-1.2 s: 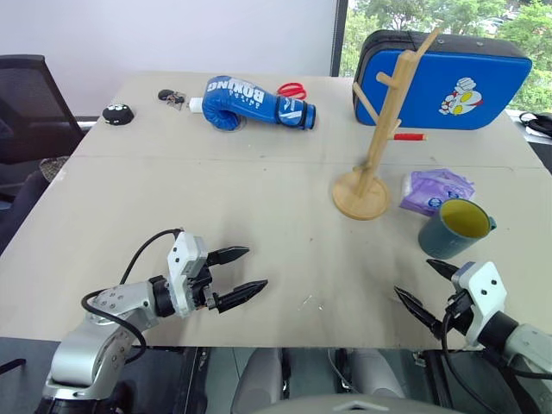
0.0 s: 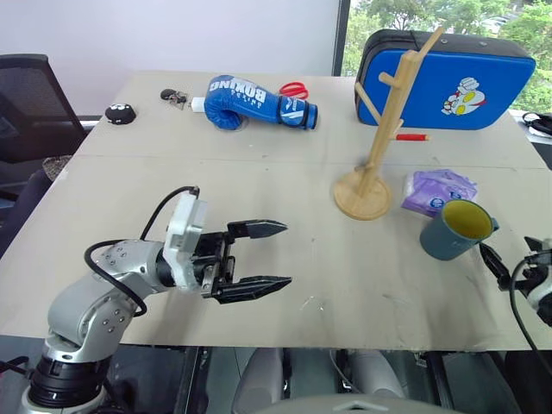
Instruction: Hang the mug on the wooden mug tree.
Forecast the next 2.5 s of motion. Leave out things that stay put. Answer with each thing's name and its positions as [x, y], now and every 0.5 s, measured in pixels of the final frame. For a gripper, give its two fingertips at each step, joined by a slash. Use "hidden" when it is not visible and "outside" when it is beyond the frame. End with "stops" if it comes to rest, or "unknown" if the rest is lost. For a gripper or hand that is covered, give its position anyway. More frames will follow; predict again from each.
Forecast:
teal mug with yellow interior: [457, 229] [442, 222] [437, 221] [442, 217] [440, 191] [408, 159]
left gripper: [287, 227]/[292, 279] [284, 225]/[290, 275] [276, 228]/[282, 277] [270, 223]/[279, 270] [259, 214]/[270, 257] [242, 206]/[254, 250]
right gripper: [524, 237]/[480, 242] [496, 218]/[458, 226] [466, 211]/[450, 220] [463, 203]/[458, 209] [460, 167]/[456, 174] [422, 130]/[420, 137]

